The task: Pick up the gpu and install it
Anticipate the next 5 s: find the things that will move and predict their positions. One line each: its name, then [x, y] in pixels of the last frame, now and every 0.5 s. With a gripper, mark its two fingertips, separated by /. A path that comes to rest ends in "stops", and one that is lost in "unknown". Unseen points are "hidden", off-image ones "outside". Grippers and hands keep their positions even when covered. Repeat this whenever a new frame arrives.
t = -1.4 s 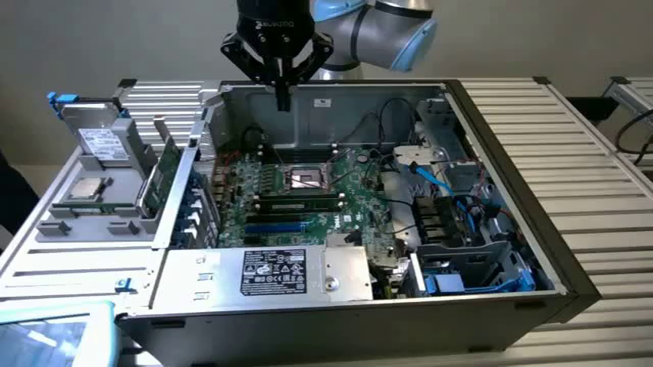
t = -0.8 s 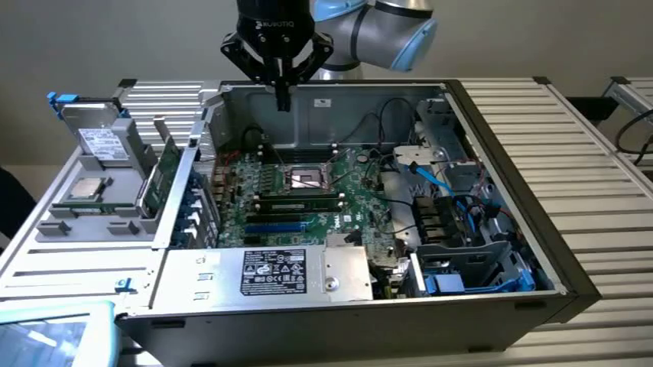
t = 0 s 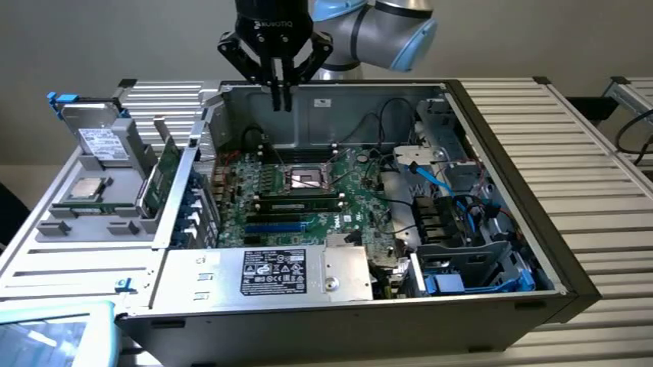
gripper: [285, 106]/[279, 106] [275, 106]/[260, 106] [260, 105]/[242, 105] [243, 104]/[225, 104] [226, 104]/[208, 104] [209, 103]/[191, 103] [193, 102]/[175, 102] [176, 102]/[159, 102] [160, 101]/[142, 101] [146, 101]/[122, 101] [130, 101]/[106, 101]

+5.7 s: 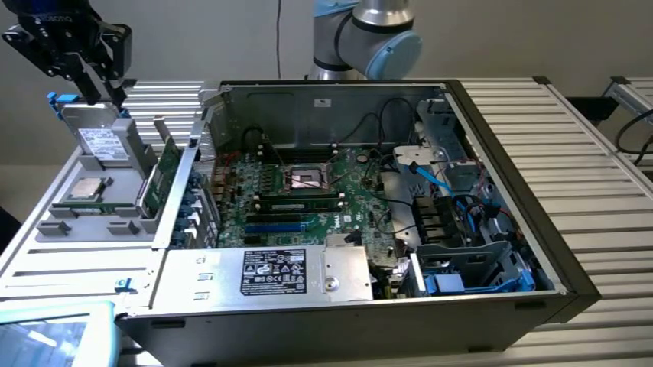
gripper: [119, 102]/[96, 102] [119, 102]/[96, 102] [119, 102]/[96, 102] [121, 104]/[97, 104] [123, 110]/[100, 110] [126, 115]/[103, 115] [128, 120]/[106, 120] [131, 125]/[109, 125] [133, 130]/[111, 130] [136, 136]/[114, 135] [138, 142]/[117, 142]

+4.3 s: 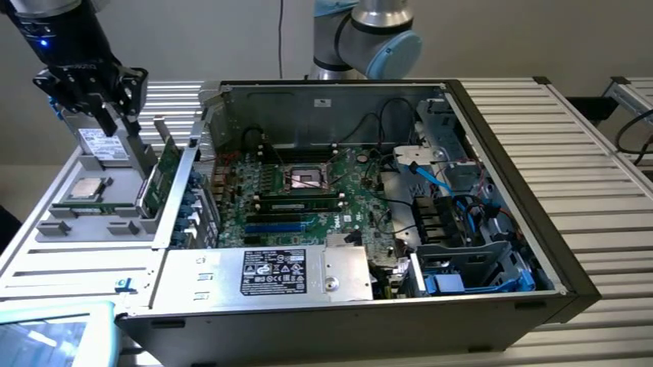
gripper: [135, 133]/[113, 133] [137, 139]/[116, 139] [140, 146]/[118, 146] [147, 151]/[126, 151] [155, 156]/[134, 156] [158, 160]/[137, 160] [159, 162]/[138, 162] [156, 165]/[136, 165] [158, 169]/[138, 169] [160, 173]/[140, 173] [162, 177]/[143, 177]

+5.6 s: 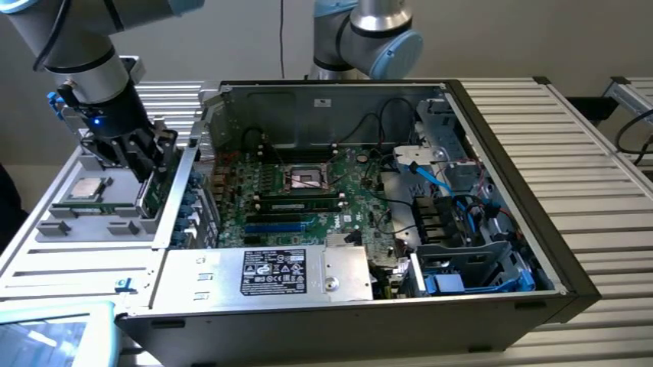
green graphics card: [159, 178] [159, 178] [158, 177] [156, 174] [151, 165] [146, 155] [140, 144] [135, 133] [128, 120] [120, 108] [113, 94]
gripper: [163, 180]/[144, 179] [159, 180]/[149, 180] [159, 180]/[149, 180] [156, 173]/[145, 173] [152, 163]/[140, 163] [147, 152]/[135, 152] [141, 141]/[129, 141] [135, 129]/[123, 129] [129, 117]/[116, 117] [122, 103]/[109, 103] [115, 89]/[101, 89]

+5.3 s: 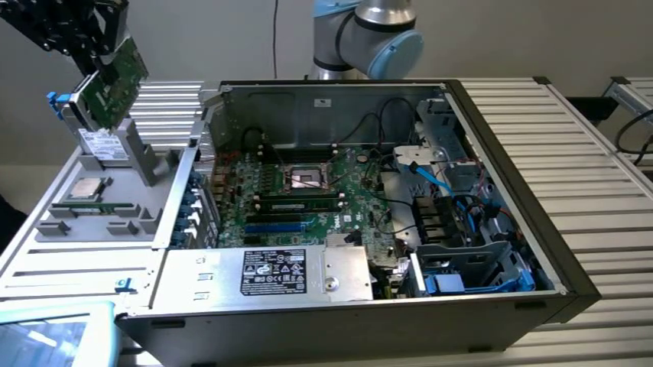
green graphics card: [108, 86] [103, 78] [101, 74] stops
gripper: [110, 80]/[96, 80] [104, 69]/[90, 69] [103, 67]/[88, 67] stops

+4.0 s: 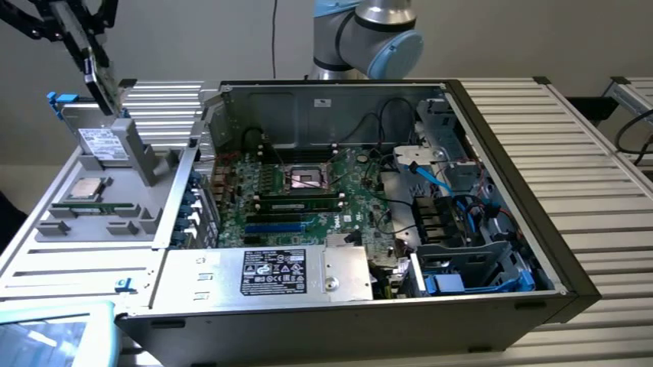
green graphics card: [99, 73] [98, 73] [97, 72] [96, 71] [95, 71] [93, 70] [91, 69] [89, 69] [87, 69] stops

